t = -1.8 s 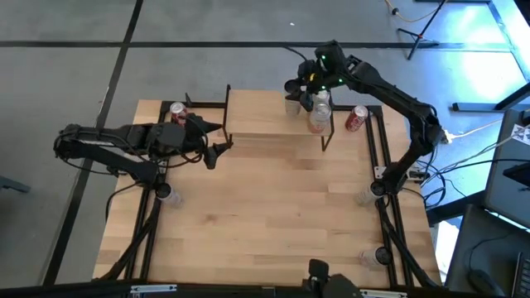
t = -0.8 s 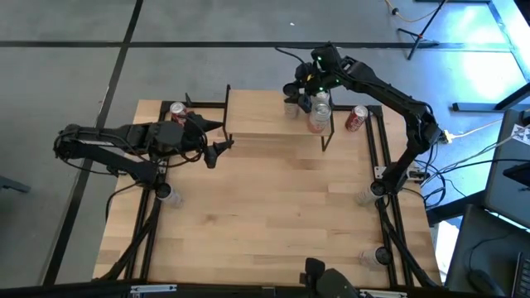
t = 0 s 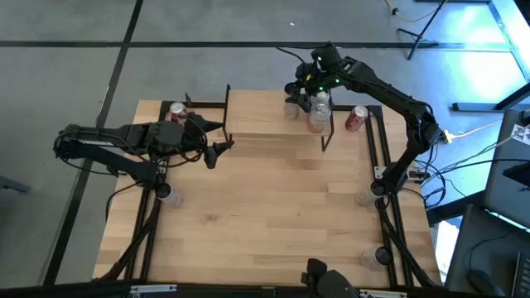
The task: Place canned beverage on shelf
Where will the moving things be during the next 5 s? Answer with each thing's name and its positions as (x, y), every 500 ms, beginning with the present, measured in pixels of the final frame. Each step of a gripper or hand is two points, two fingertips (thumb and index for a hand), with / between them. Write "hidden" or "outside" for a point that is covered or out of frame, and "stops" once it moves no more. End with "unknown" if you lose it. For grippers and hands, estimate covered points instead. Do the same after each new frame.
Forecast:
robot's left gripper: (225, 125)/(234, 141) (221, 122)/(229, 139) (218, 130)/(221, 148) (219, 151)/(219, 171) (206, 169)/(213, 186) (177, 173)/(188, 189) (194, 168)/(204, 184) (215, 171)/(221, 189) (217, 169)/(223, 187) stops
robot's right gripper: (286, 101)/(289, 90) (289, 89)/(294, 76) (277, 108)/(279, 94) (269, 167)/(266, 151) (288, 210)/(284, 193) (302, 212)/(298, 194) (324, 178)/(324, 161) (349, 170)/(355, 156) (366, 184)/(374, 173) (370, 186)/(379, 175) (370, 191)/(380, 181)

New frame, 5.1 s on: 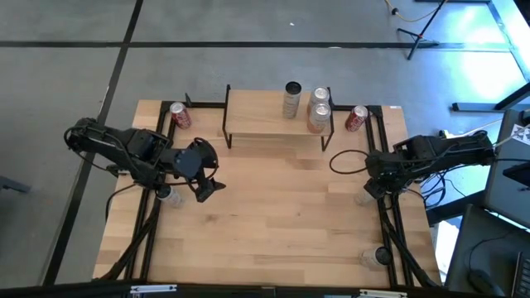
slim silver can with black top: (369, 194) (369, 194) (367, 191) (324, 190) (308, 194) stops
robot's left gripper: (219, 168)/(226, 186) (220, 167)/(227, 185) (221, 169)/(227, 187) (221, 177)/(225, 196) stops
robot's right gripper: (370, 191)/(380, 182) (372, 197)/(383, 188) (370, 195)/(378, 187) (328, 195)/(329, 183) (310, 199)/(306, 186) (310, 200)/(305, 187) (311, 204)/(305, 182) (317, 189)/(320, 166) (320, 200)/(326, 180) (311, 200)/(317, 180) (302, 199)/(310, 179)

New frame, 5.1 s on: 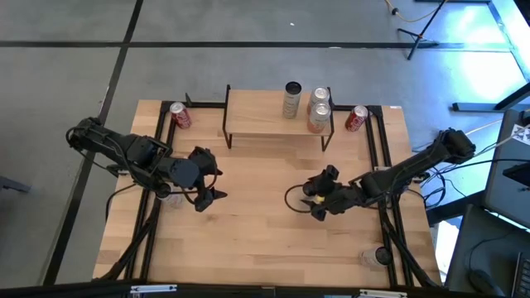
slim silver can with black top: (308, 195) (308, 195) (302, 165) (297, 127) (294, 116) stops
robot's left gripper: (223, 174)/(228, 194) (224, 171)/(229, 192) (220, 165)/(223, 186) (224, 164)/(226, 184) (224, 162)/(227, 182) (224, 162)/(227, 182) (224, 162)/(227, 182) (224, 160)/(228, 179) (225, 154)/(230, 172) (225, 152)/(231, 171) (225, 150)/(231, 169)
robot's right gripper: (301, 200)/(308, 180) (302, 195)/(307, 183) (297, 171)/(302, 157) (292, 119)/(297, 107) (290, 113)/(295, 102) (288, 115)/(293, 103) (290, 112)/(297, 94) (322, 101)/(334, 84) (356, 99)/(374, 89) (354, 106)/(372, 101) (355, 111)/(374, 105)

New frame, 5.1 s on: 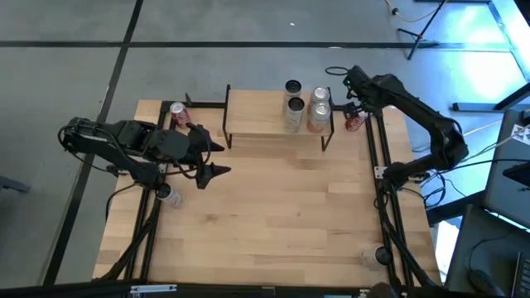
red soda can: (181, 115) (181, 115) (181, 115) (181, 115) (181, 115) (181, 115) (181, 115) (186, 120) (189, 121) stops
robot's left gripper: (225, 150)/(231, 169) (222, 137)/(231, 153) (204, 98)/(219, 109) (178, 97)/(196, 104) (172, 101)/(189, 109) (172, 101)/(189, 108) (172, 106)/(188, 114) (180, 113)/(196, 121) (183, 115)/(199, 121) (183, 126)/(199, 132) (186, 123)/(200, 129)
robot's right gripper: (357, 111)/(376, 105) (345, 118)/(362, 111) (329, 135)/(342, 122) (325, 147)/(332, 128) stops

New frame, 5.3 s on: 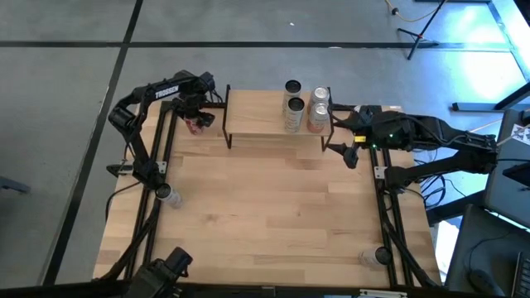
red soda can: (192, 123) (198, 131) (204, 140) hidden hidden hidden hidden (232, 202) stops
robot's left gripper: (187, 122)/(199, 127) (184, 119)/(195, 126) (188, 129)/(197, 139) (212, 164)/(219, 177) (224, 195)/(231, 208) (225, 200)/(233, 212) (226, 197)/(236, 212) (227, 187)/(236, 205) (229, 193)/(239, 213) (224, 184)/(236, 202) (228, 188)/(239, 204)
robot's right gripper: (326, 144)/(334, 125) (325, 145)/(334, 126) (325, 151)/(332, 133) (323, 185)/(323, 164) (319, 199)/(319, 179) stops

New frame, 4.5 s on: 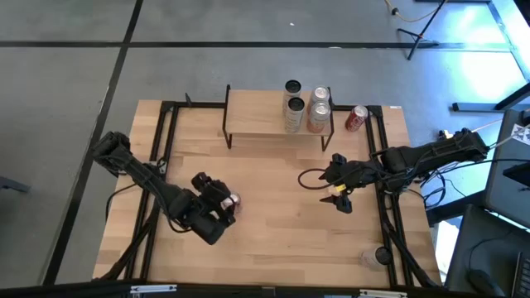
red soda can: (232, 203) (232, 203) (232, 203) (234, 197) (252, 155) (265, 115) (268, 107) stops
human hand: outside outside outside outside outside outside (230, 296)/(228, 291) (234, 293)/(231, 285) (237, 290)/(232, 280) (228, 291)/(225, 283) (217, 295)/(215, 288)
robot's left gripper: (224, 184)/(236, 202) (228, 188)/(239, 204) (228, 192)/(239, 207) (233, 190)/(242, 202) (260, 160)/(267, 174) (265, 104)/(271, 118) (270, 97)/(275, 108) (271, 97)/(275, 110) (271, 97)/(275, 111) (270, 93)/(276, 109) (261, 80)/(267, 97)
robot's right gripper: (320, 200)/(319, 180) (319, 200)/(318, 180) (318, 199)/(318, 179) (318, 199)/(318, 179) (324, 193)/(323, 172) (322, 177)/(325, 157) (323, 161)/(330, 145) (322, 161)/(330, 145) (322, 161)/(330, 145) (322, 161)/(330, 145) (326, 146)/(338, 132)

